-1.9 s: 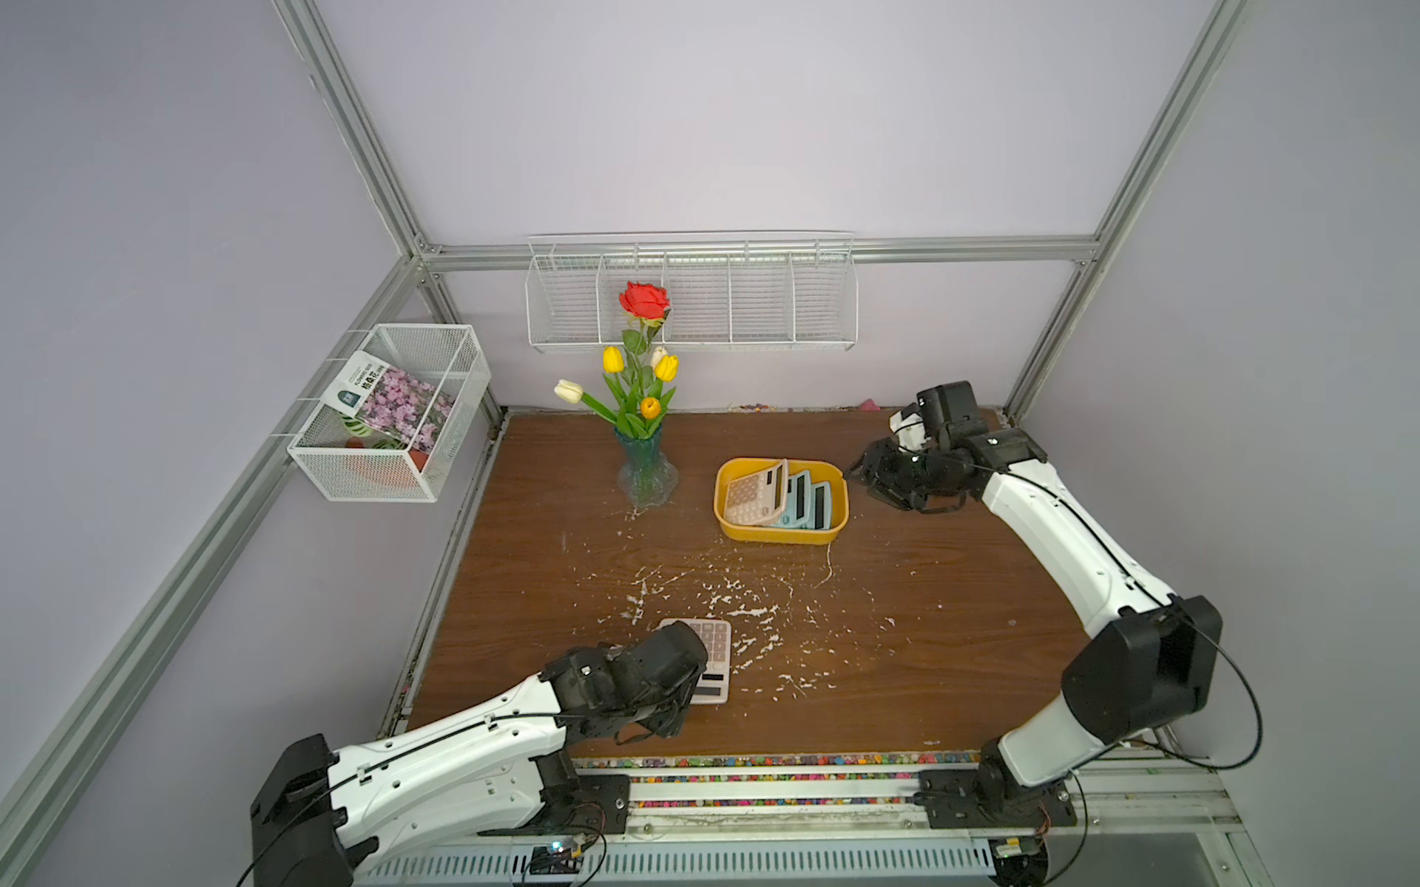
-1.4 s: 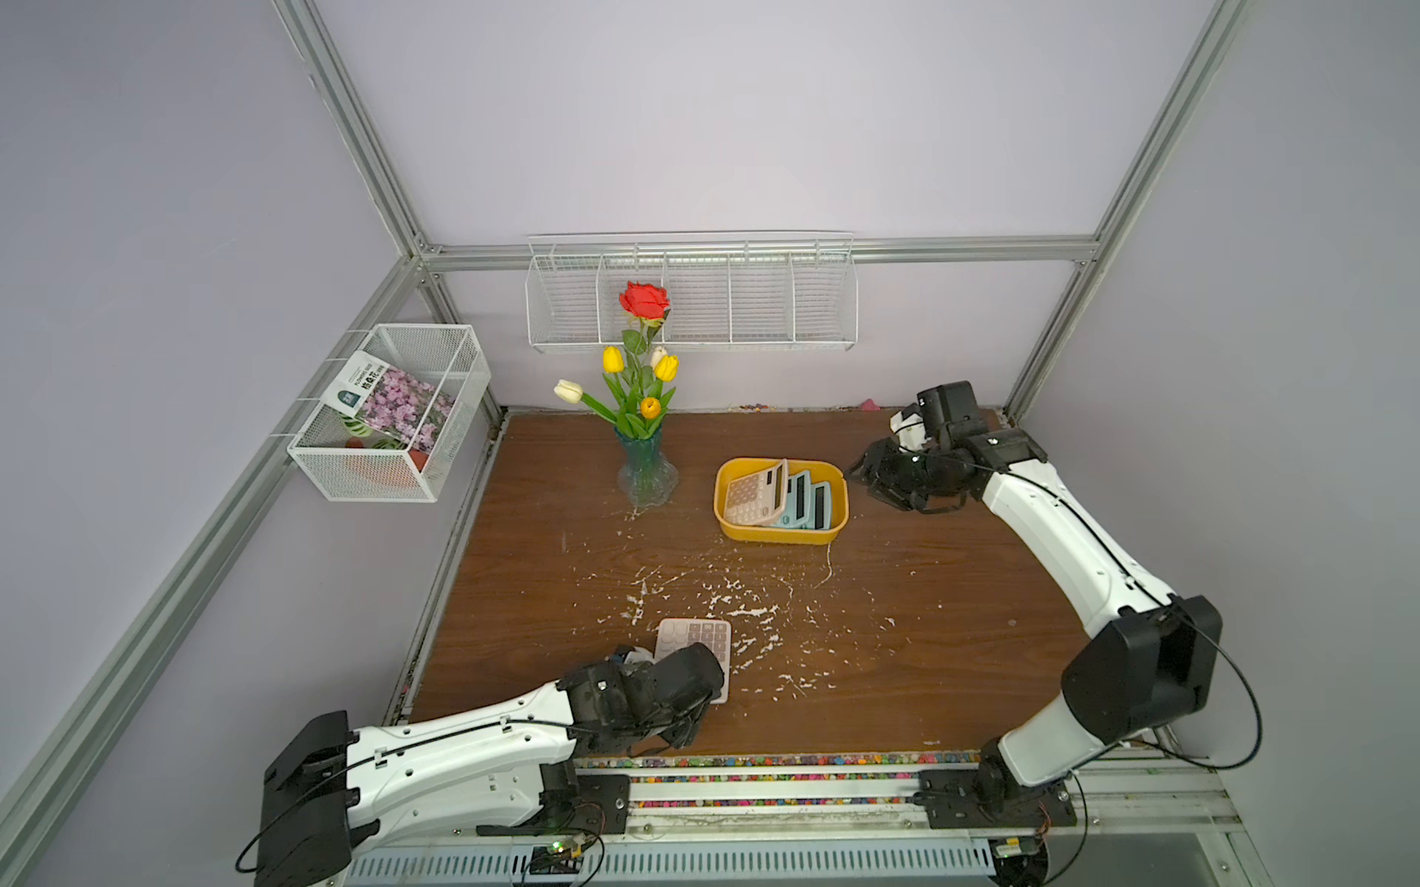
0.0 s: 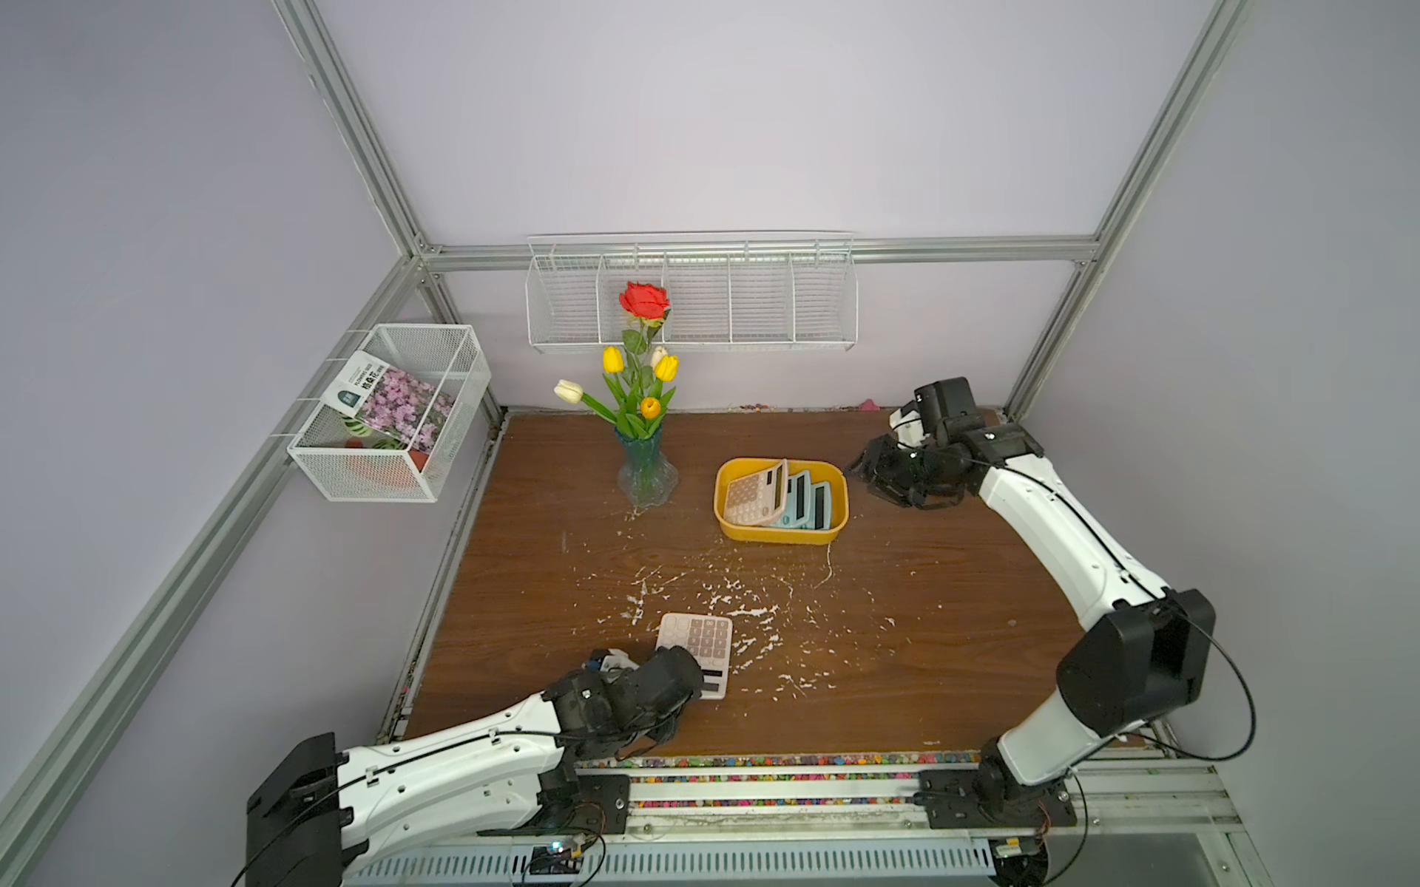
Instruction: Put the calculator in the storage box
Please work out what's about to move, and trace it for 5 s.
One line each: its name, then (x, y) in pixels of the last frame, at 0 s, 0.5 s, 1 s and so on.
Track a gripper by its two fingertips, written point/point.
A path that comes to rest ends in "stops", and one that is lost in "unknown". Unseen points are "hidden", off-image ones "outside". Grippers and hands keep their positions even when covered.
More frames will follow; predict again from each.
pink calculator: (692, 656) (693, 650) (696, 646) (697, 644) (698, 641) (697, 639) (672, 587) (726, 515) (730, 495) (741, 490) (745, 490)
robot's left gripper: (678, 699)/(691, 663) (677, 695)/(689, 661) (685, 687)/(692, 666) (686, 689)/(692, 671) (688, 685)/(693, 672) (687, 673)/(689, 666) (660, 626)/(662, 620) (696, 533)/(699, 530) (698, 490)/(701, 489) (709, 496)/(713, 495) (713, 493)/(717, 492)

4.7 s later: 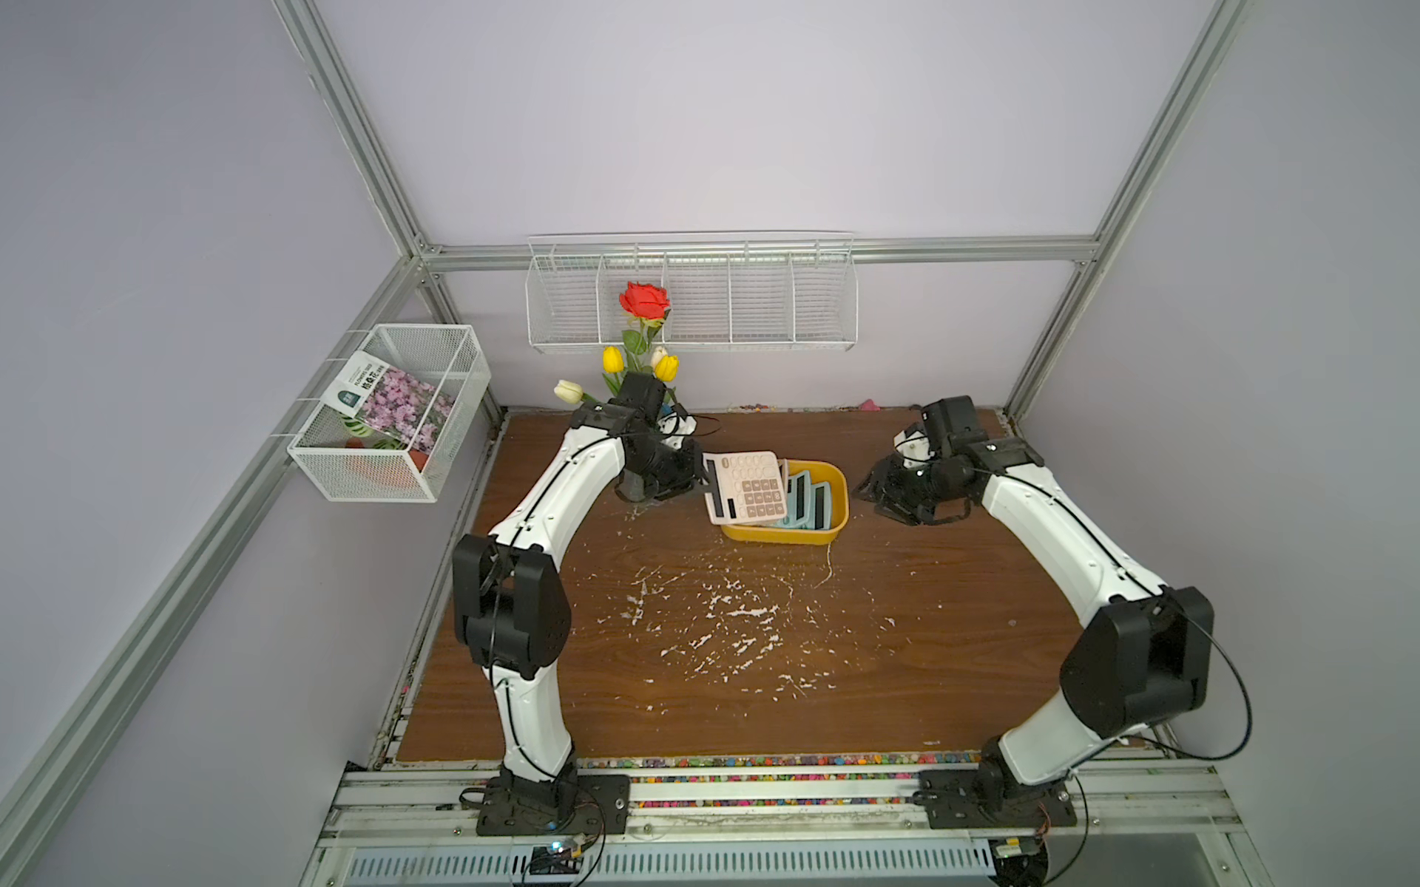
robot's right gripper: (853, 495)/(873, 509) (854, 494)/(875, 508) (854, 495)/(875, 508) (854, 495)/(875, 508) (854, 495)/(874, 508) (854, 498)/(874, 512) (853, 501)/(874, 515) (848, 507)/(865, 520) (837, 502)/(854, 512) (839, 515)/(851, 521) (841, 517)/(844, 518)

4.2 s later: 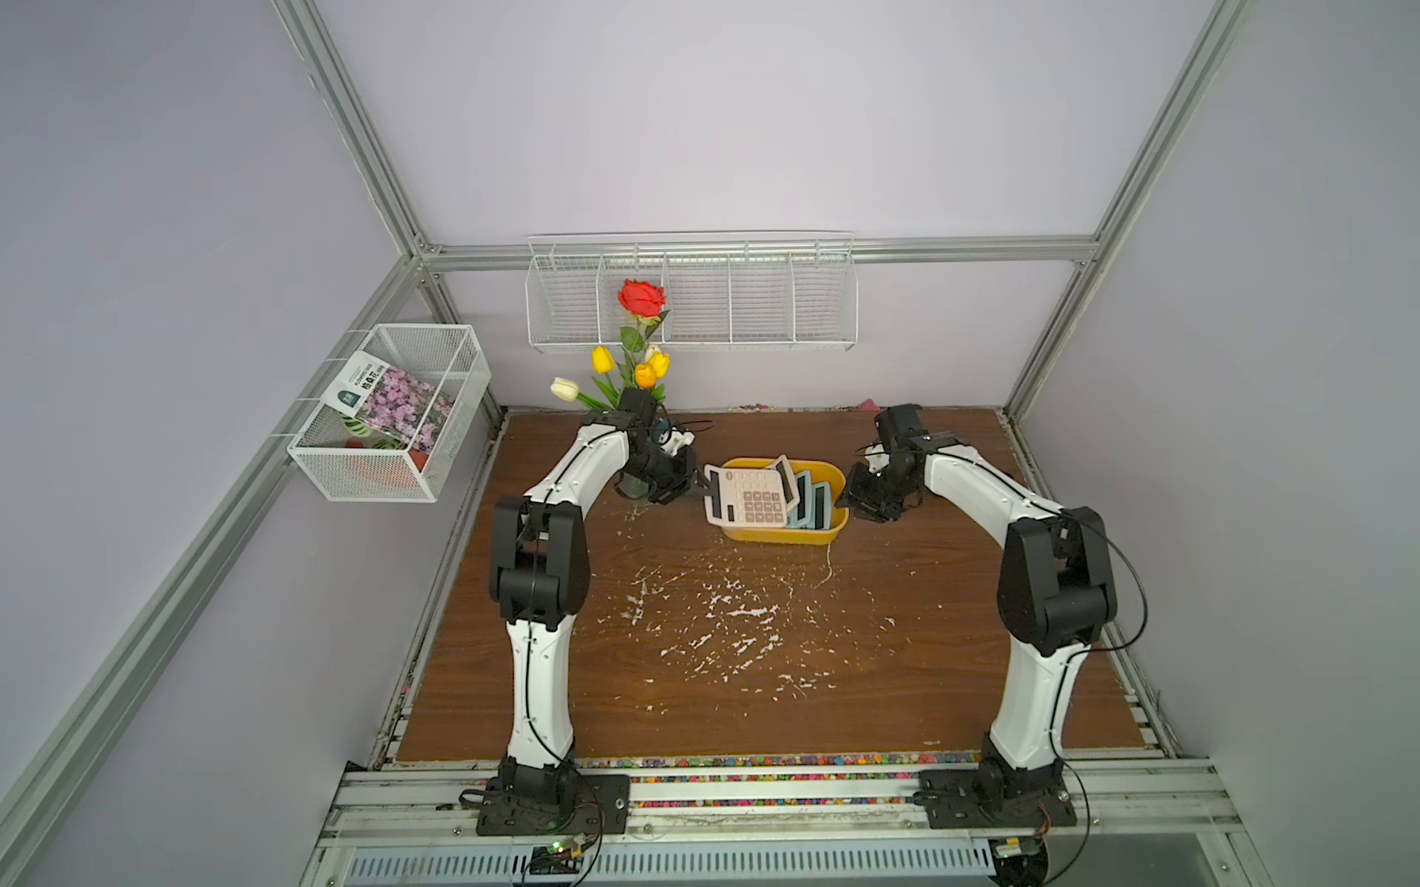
robot's left gripper: (713, 496)/(716, 493) (711, 500)/(715, 498) (709, 506)/(713, 503) (708, 509)/(712, 506) (713, 517)/(717, 514) stops
robot's right gripper: (836, 505)/(853, 513) (841, 516)/(848, 519) (843, 519)/(845, 520) (845, 530)/(848, 531) stops

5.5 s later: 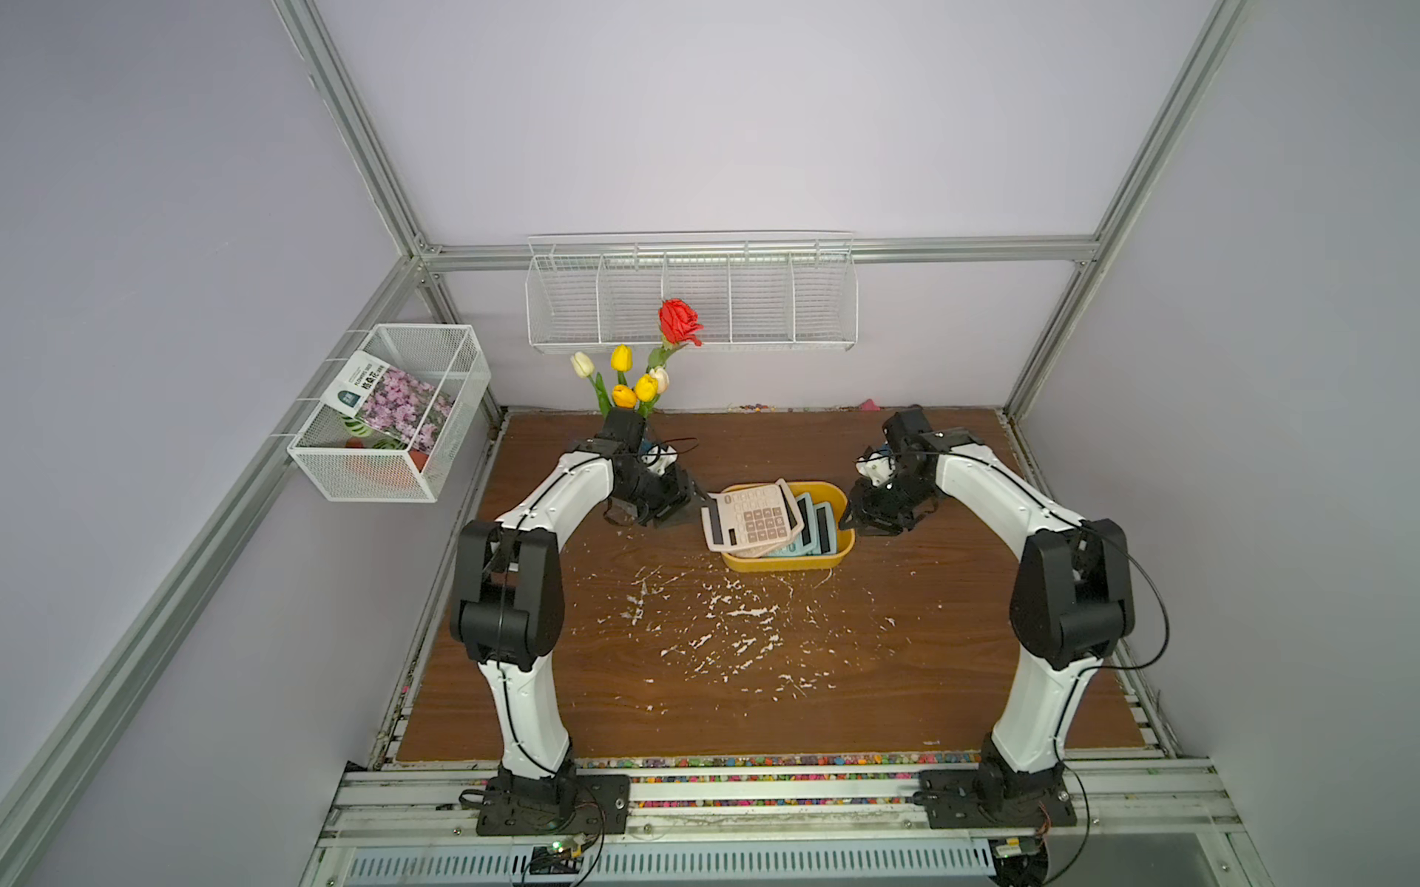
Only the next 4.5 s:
robot's left gripper: (695, 518)/(713, 504) (687, 525)/(707, 511) (675, 541)/(697, 527) (578, 512)/(607, 500) (506, 545)/(546, 522) (514, 559)/(554, 539) (522, 526)/(577, 509) (533, 543)/(590, 531) stops
robot's right gripper: (840, 527)/(858, 533) (847, 520)/(867, 526) (850, 517)/(874, 524) (900, 509)/(946, 517) (921, 519)/(977, 523) stops

